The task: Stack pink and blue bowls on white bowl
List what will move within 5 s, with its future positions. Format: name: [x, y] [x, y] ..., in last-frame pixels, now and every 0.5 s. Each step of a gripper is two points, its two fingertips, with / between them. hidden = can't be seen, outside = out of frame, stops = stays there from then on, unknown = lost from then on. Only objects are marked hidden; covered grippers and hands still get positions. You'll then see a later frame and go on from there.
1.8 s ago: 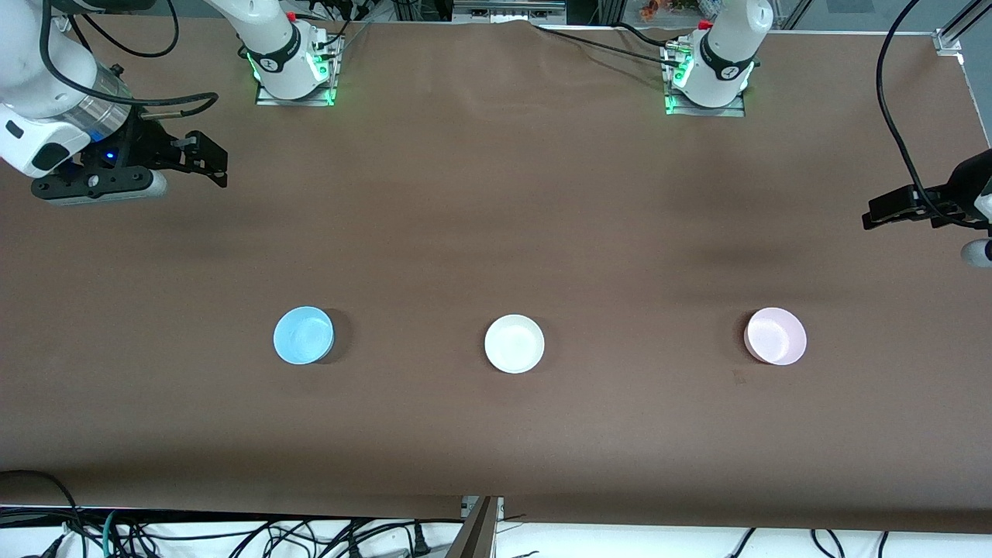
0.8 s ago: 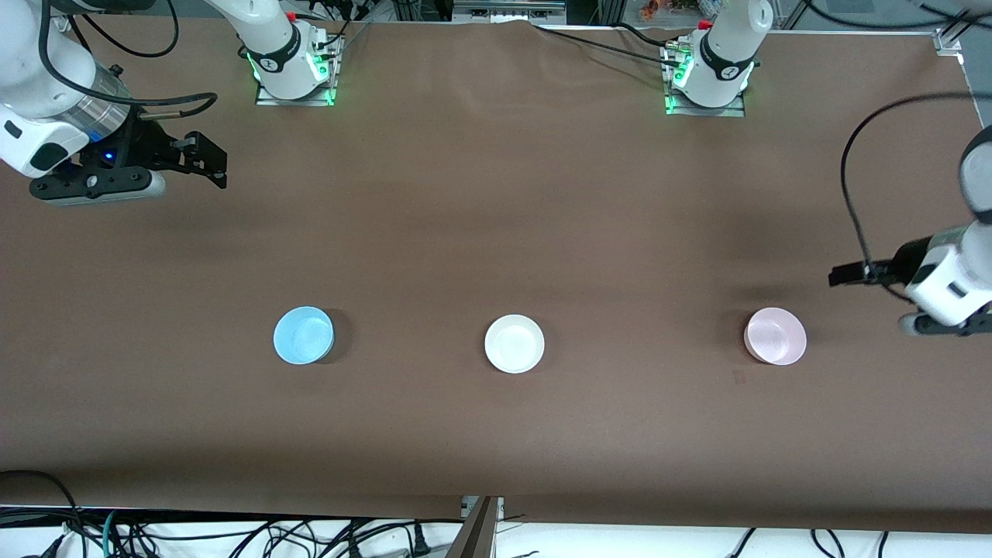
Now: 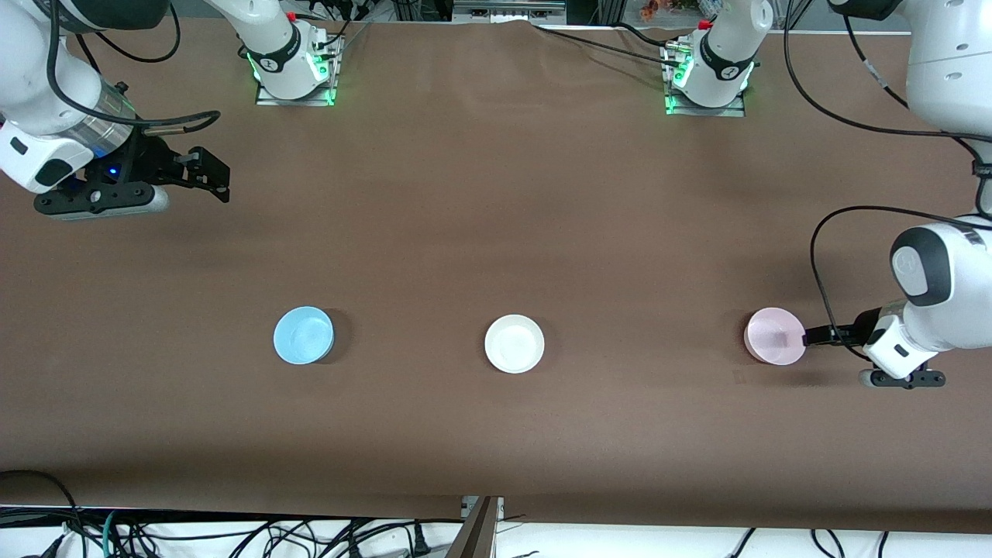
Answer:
pink bowl: [775, 336] [775, 336] [775, 336] [772, 336] [744, 338] [668, 336] [566, 326] [531, 332] [519, 339] stops
blue bowl: [304, 335] [304, 335] [304, 335] [304, 335] [304, 335] [305, 334] [307, 333] [321, 332] [339, 331] [350, 329] [353, 328]
robot's left gripper: [806, 341]/[848, 341] [783, 339]/[820, 338] [788, 338]/[808, 337] [796, 335]/[799, 335] [781, 335]/[782, 335] [680, 333]/[681, 333] [586, 323]/[587, 323] [547, 330]/[548, 330] [544, 335]/[546, 335] stops
robot's right gripper: [163, 204]/[224, 199] [165, 211]/[225, 206] [198, 261]/[251, 257] [259, 336]/[302, 331] [264, 338]/[300, 333] [276, 336]/[294, 334] [280, 338]/[280, 338] [283, 337]/[284, 337] [314, 332]/[314, 332] [321, 330]/[322, 330] [321, 330]/[322, 330]

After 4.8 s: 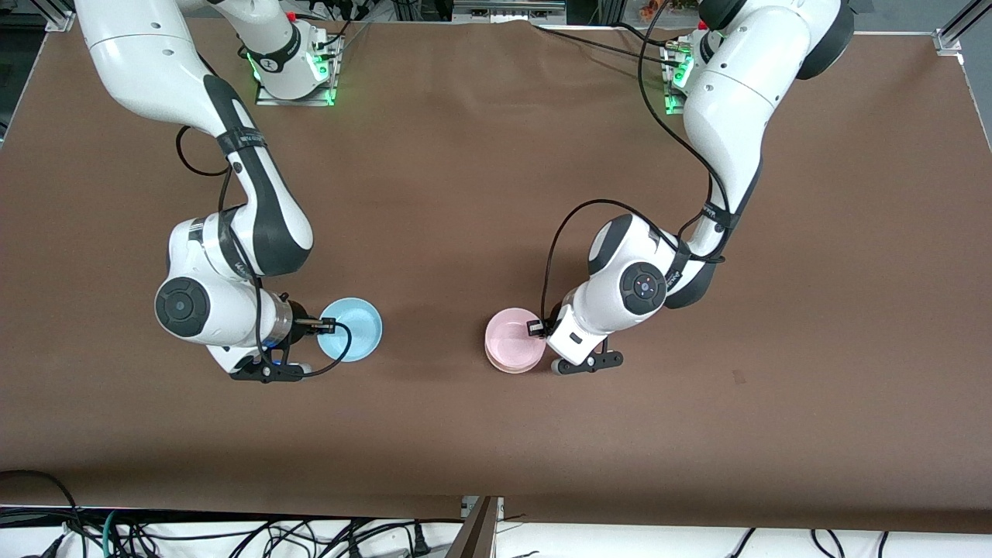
blue bowl: [350, 329] [358, 328] [366, 327] [433, 325] [497, 330] [513, 336] stops
robot's left gripper: [540, 333]/[541, 332] [533, 334]/[546, 331] [560, 339]/[589, 331] [722, 293]/[775, 283] [841, 227]/[902, 222] stops
robot's right gripper: [321, 330]/[322, 330] [321, 330]/[322, 330] [327, 329]/[328, 329] [406, 312]/[407, 312] [486, 318]/[487, 318] [489, 326]/[490, 326] [492, 327]/[493, 328] [490, 328]/[491, 329] [490, 328]/[491, 328] [480, 326]/[505, 339] [453, 317]/[493, 335]

